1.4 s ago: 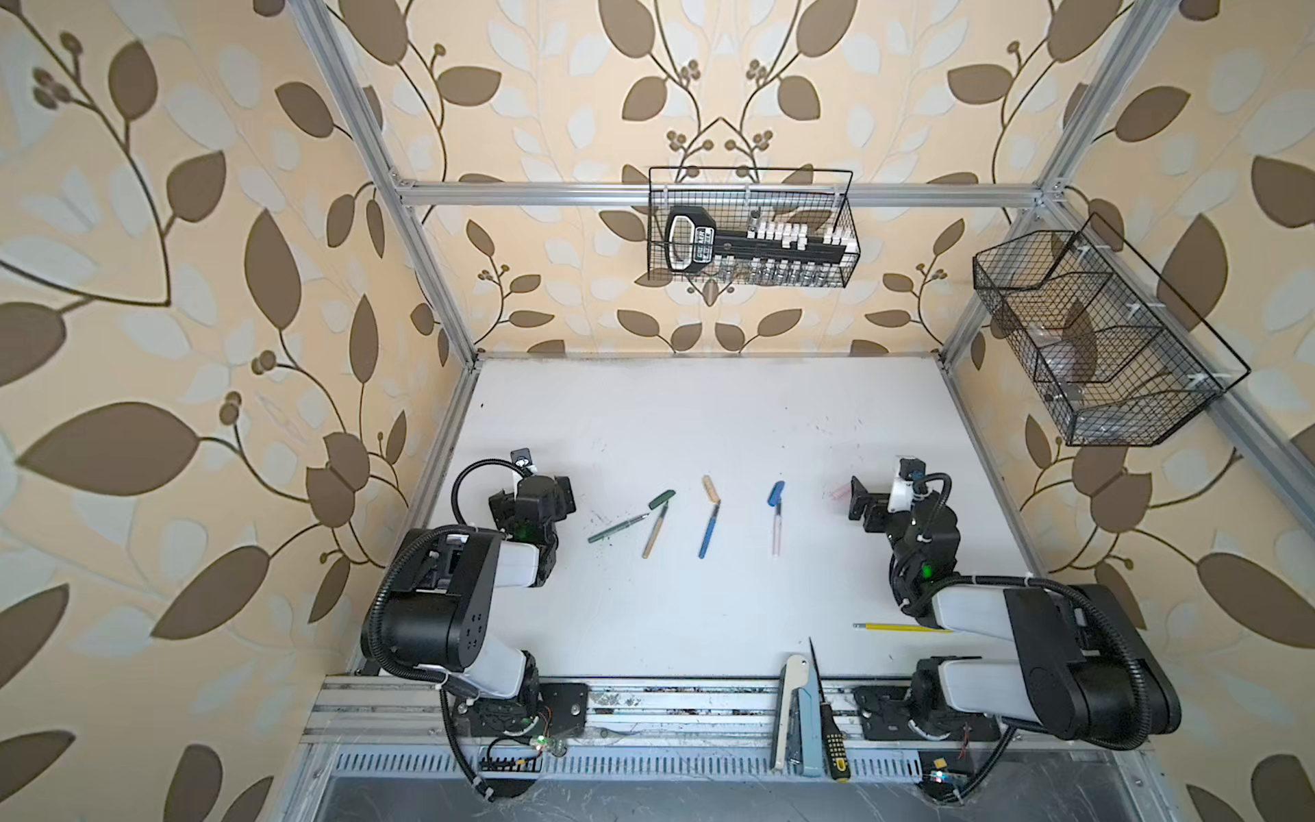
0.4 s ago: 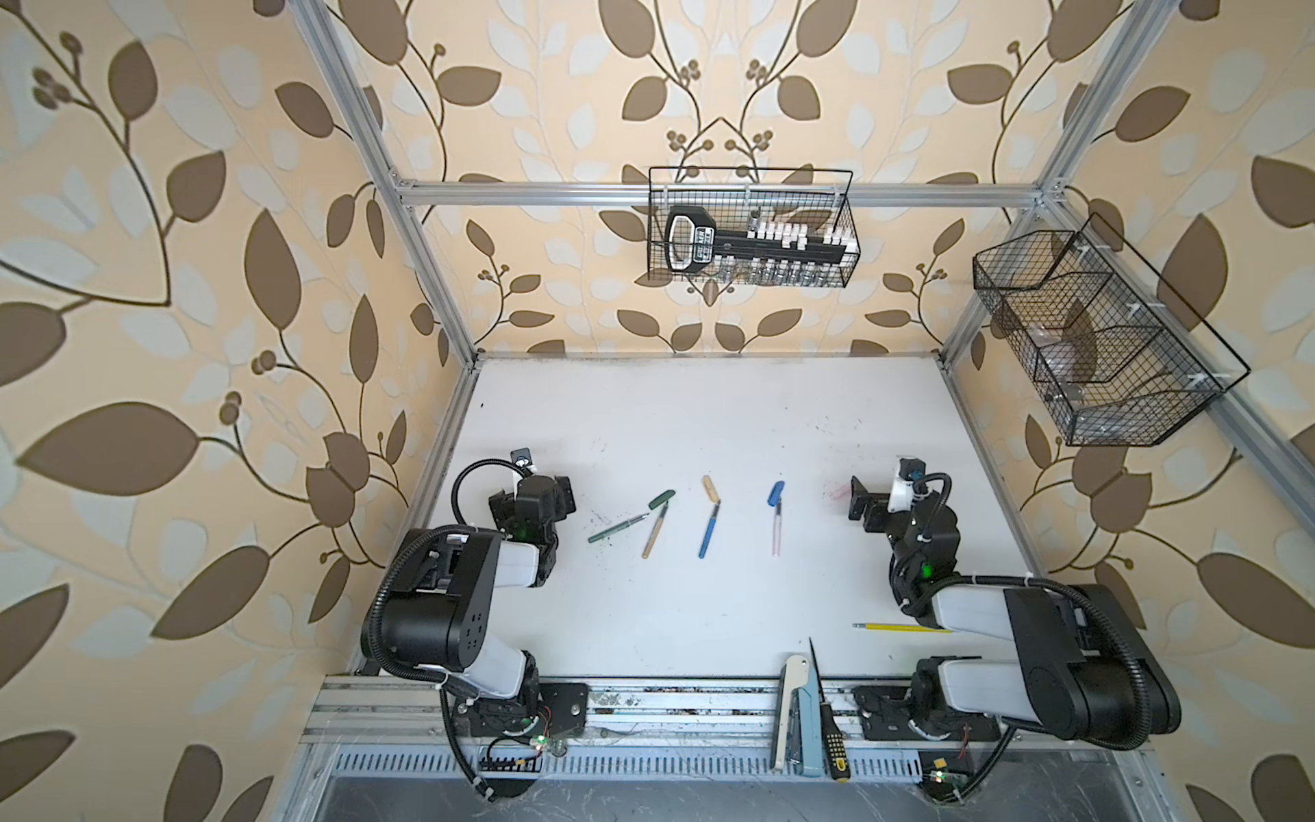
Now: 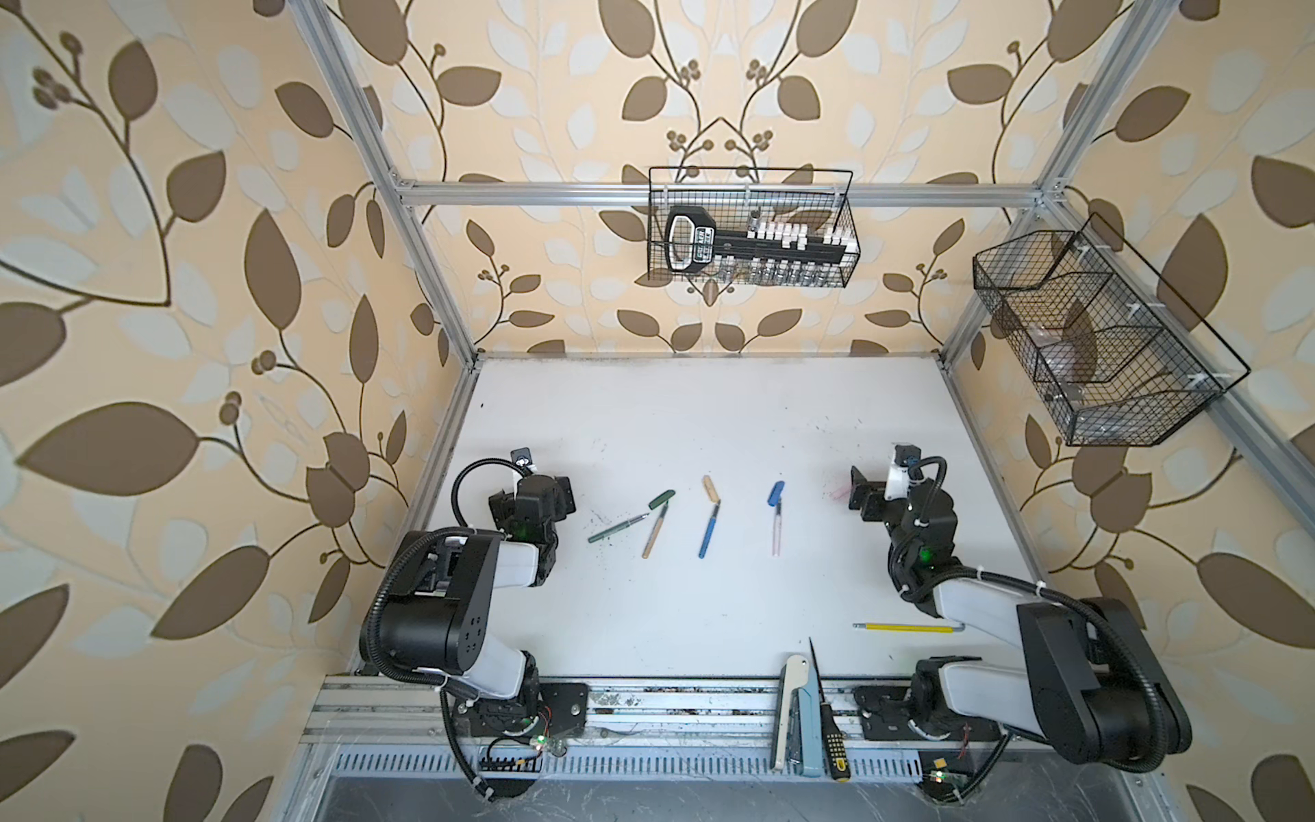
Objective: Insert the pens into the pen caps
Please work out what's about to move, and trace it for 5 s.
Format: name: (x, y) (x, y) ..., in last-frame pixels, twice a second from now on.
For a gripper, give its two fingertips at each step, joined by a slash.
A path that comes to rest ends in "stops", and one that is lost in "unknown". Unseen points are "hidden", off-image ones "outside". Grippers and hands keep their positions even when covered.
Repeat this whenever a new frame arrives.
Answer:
pink pen: (777, 526) (777, 526) (777, 526) (777, 526) (777, 526) (777, 526) (780, 528) (788, 532) (784, 517) (770, 497) (748, 499)
left gripper: (495, 499)/(567, 483) (523, 490)/(588, 479) (551, 480)/(608, 476) (573, 473)/(624, 473) (571, 474)/(623, 474) (570, 476)/(621, 476) (573, 477)/(623, 478) (583, 479)/(630, 483) (651, 481)/(685, 490) (702, 485)/(731, 501) (723, 490)/(751, 507)
right gripper: (853, 471)/(925, 483) (825, 492)/(878, 496) (797, 513)/(831, 509) (774, 530)/(792, 520) (770, 528)/(789, 521) (767, 527)/(785, 522) (768, 528)/(784, 524) (776, 534)/(787, 528) (778, 511)/(785, 504) (767, 487)/(774, 480) (746, 486)/(752, 480)

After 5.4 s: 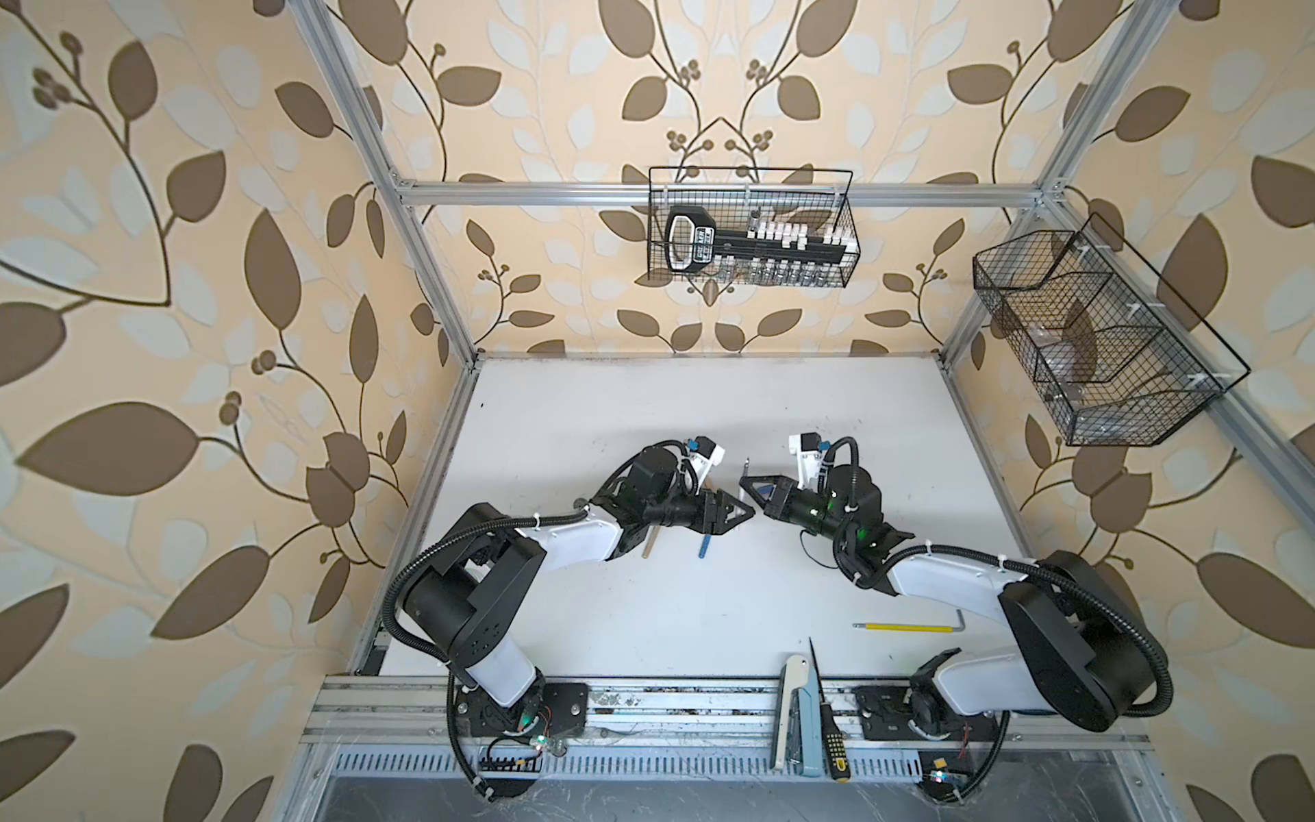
pink pen: (742, 495) (742, 493) (742, 493) (742, 493) (742, 494) (732, 492) (722, 485) stops
left gripper: (732, 495)/(756, 512) (736, 497)/(754, 508) (739, 502)/(751, 509) (742, 506)/(748, 510) (740, 506)/(746, 512) (729, 505)/(736, 511) (720, 500)/(728, 506) stops
right gripper: (740, 483)/(746, 477) (738, 481)/(746, 475) (739, 481)/(747, 474) (741, 480)/(750, 472) (757, 478)/(773, 470) (810, 485)/(832, 474) (841, 504)/(862, 488) (841, 506)/(859, 487) (831, 493)/(851, 471) stops

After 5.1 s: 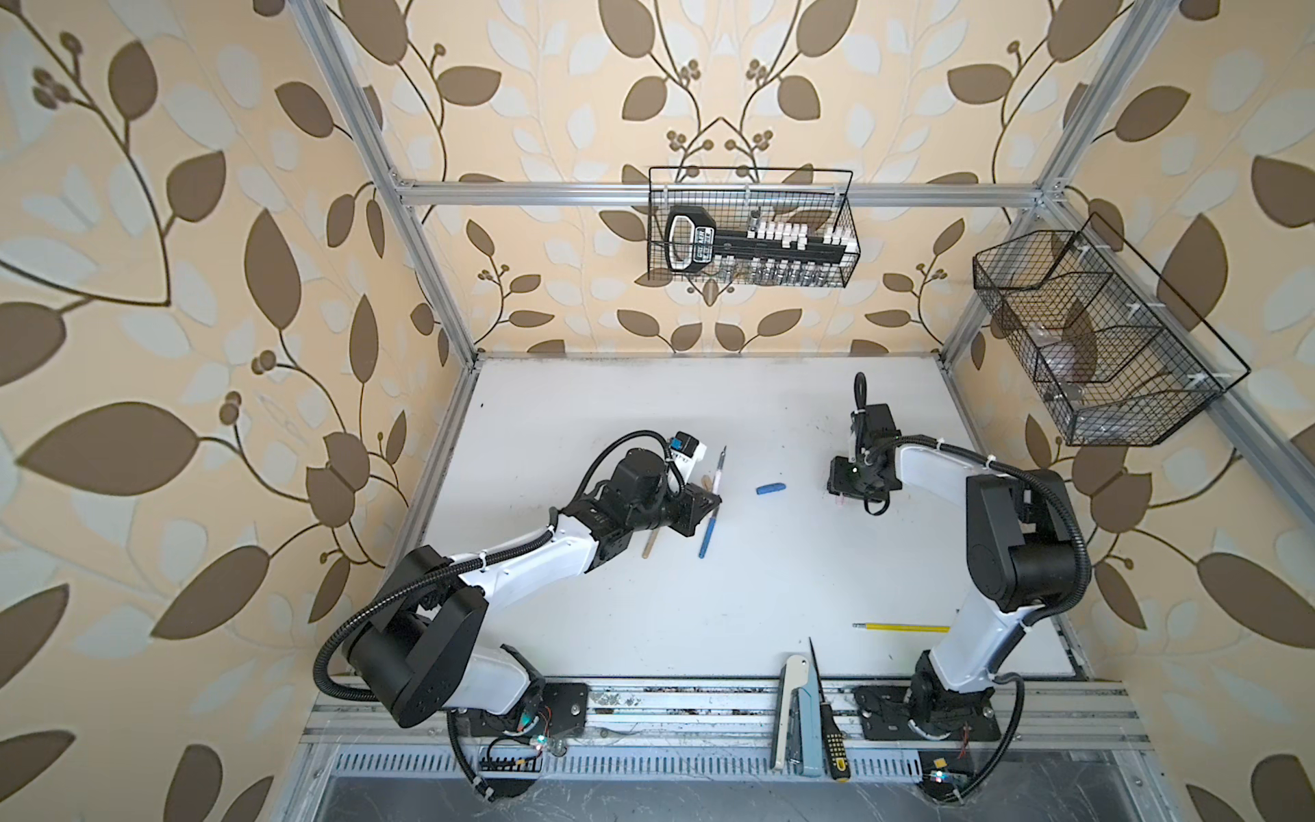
pink pen: (717, 481) (717, 481) (717, 481) (723, 485) (736, 487) (742, 488) (744, 491) (751, 496) stops
pink pen cap: (840, 493) (840, 493) (838, 493) (834, 495) (831, 492) (821, 484) (804, 474) (791, 462) (783, 453) stops
left gripper: (713, 495)/(721, 501) (713, 495)/(721, 501) (713, 495)/(721, 501) (721, 500)/(729, 506) (731, 501)/(739, 507) (737, 503)/(745, 510) (740, 508)/(748, 514) (745, 513)/(752, 520) stops
right gripper: (828, 491)/(842, 473) (828, 490)/(844, 477) (828, 489)/(841, 483) (826, 491)/(834, 486) (826, 488)/(833, 482) (817, 478)/(823, 472) (799, 466)/(805, 460) (786, 455)/(792, 450) (780, 444)/(787, 440) stops

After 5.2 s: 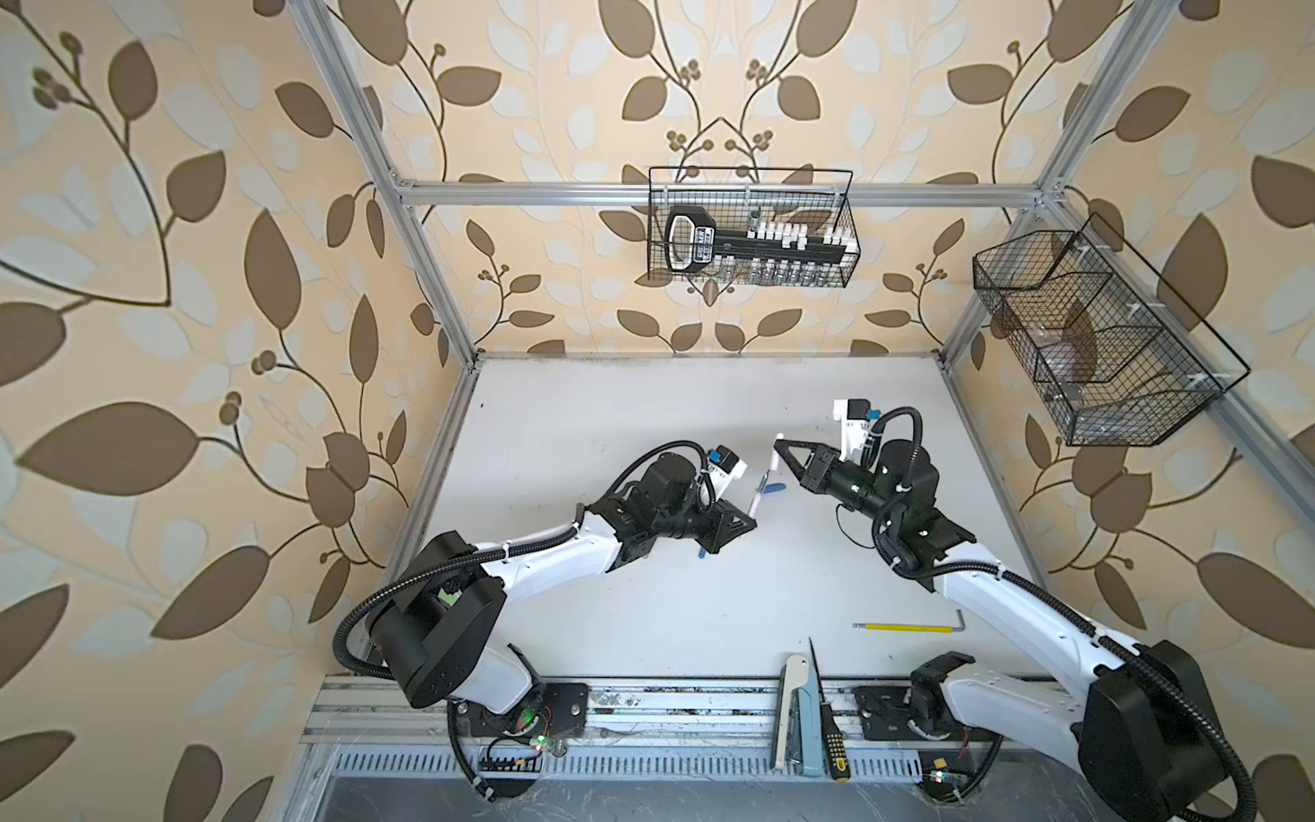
pink pen cap: (777, 452) (776, 451) (775, 450) (774, 454) (778, 451) (783, 448) (798, 442) (813, 497) (809, 510) (799, 506) (793, 501)
right gripper: (775, 444)/(781, 440) (774, 443)/(780, 438) (773, 442)/(779, 436) (771, 448)/(778, 442) (777, 447)/(783, 441) (782, 444)/(789, 438) (798, 438)/(806, 432) (809, 491)/(815, 485) (807, 509)/(814, 502) (800, 510)/(807, 500) (789, 507)/(800, 495)

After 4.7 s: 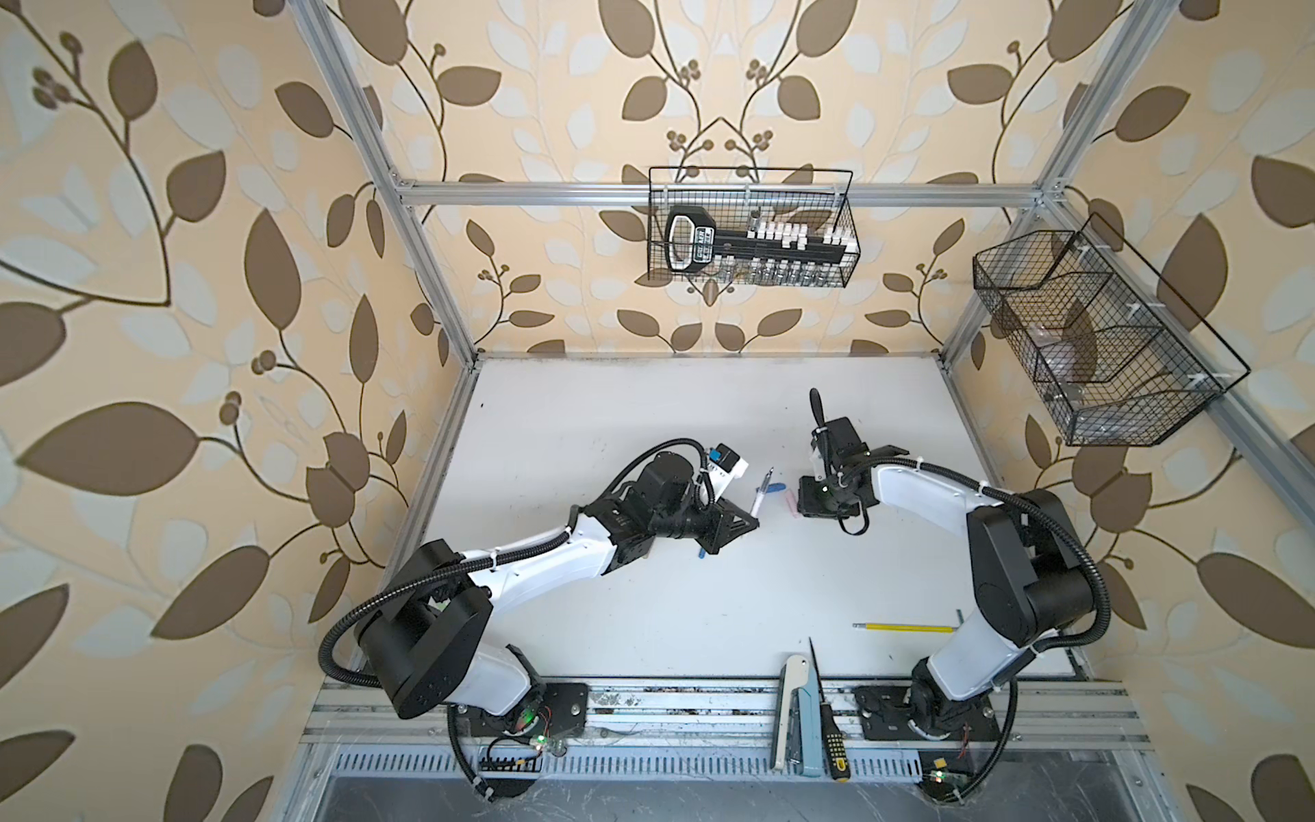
pink pen cap: (795, 503) (792, 500) (791, 499) (791, 503) (799, 502) (805, 493) (807, 472) (803, 462) (794, 459) stops
right gripper: (797, 510)/(803, 497) (784, 505)/(798, 494) (782, 503)/(796, 495) (785, 507)/(793, 500) (794, 501)/(801, 494) (801, 485)/(808, 479) (803, 464)/(809, 458) (799, 456)/(805, 452) (791, 453)/(797, 449) stops

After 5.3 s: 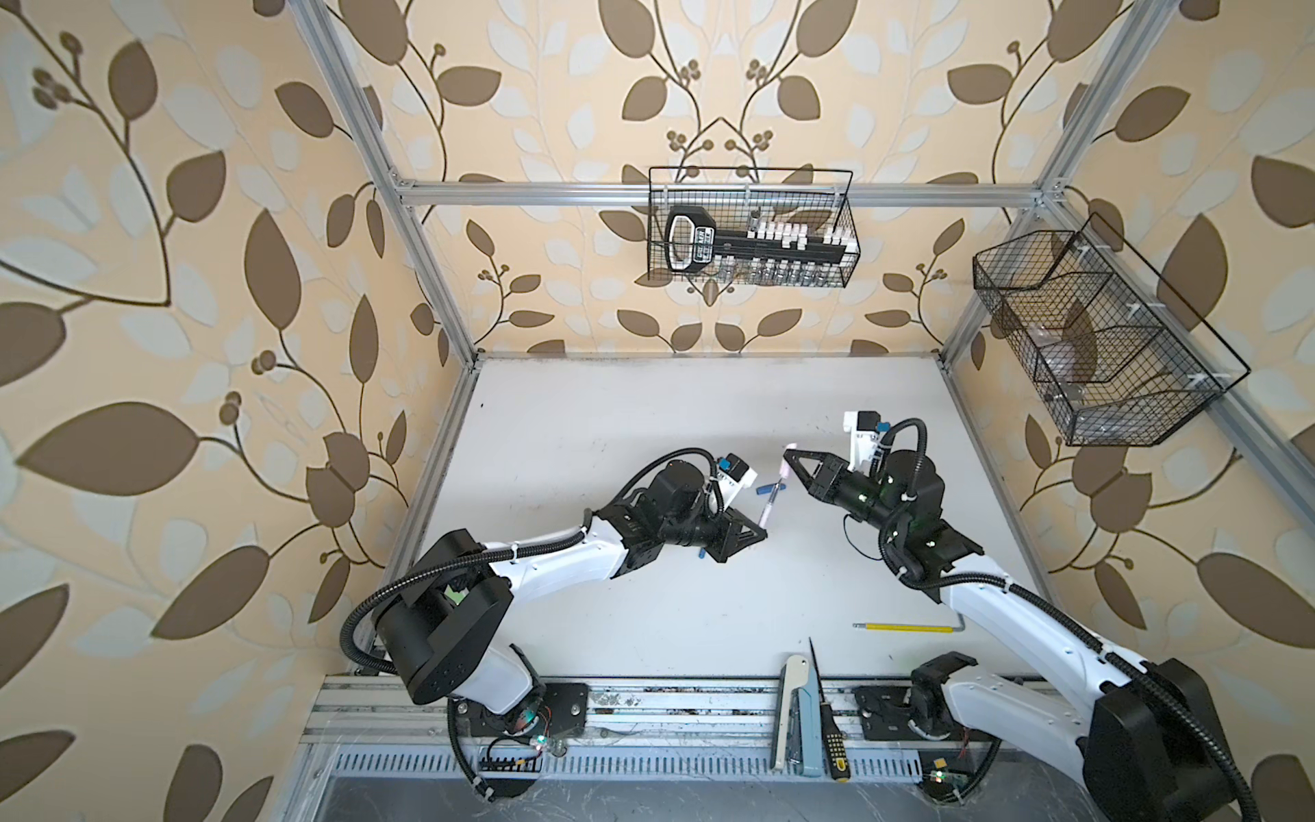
pink pen: (768, 510) (768, 510) (768, 510) (769, 510) (770, 510) (770, 509) (770, 508) (770, 507) (757, 498) (729, 483) (707, 473)
pink pen cap: (785, 460) (785, 460) (783, 467) (783, 467) (785, 464) (784, 463) (783, 462) (790, 473) (791, 522) (777, 571) hidden
left gripper: (760, 528)/(768, 534) (760, 528)/(768, 534) (760, 528)/(768, 534) (761, 528)/(769, 534) (762, 528)/(770, 534) (762, 528)/(770, 534) (762, 528)/(770, 534) (762, 527)/(770, 533) (751, 517)/(759, 523) (725, 500)/(733, 505) (702, 490)/(712, 494)
right gripper: (783, 454)/(789, 450) (783, 454)/(789, 450) (781, 461)/(787, 457) (781, 461)/(787, 457) (781, 458)/(787, 454) (780, 457)/(786, 453) (779, 456)/(785, 452) (786, 459)/(797, 454) (791, 479)/(808, 468) (773, 523)/(790, 503) (750, 572)/(762, 547)

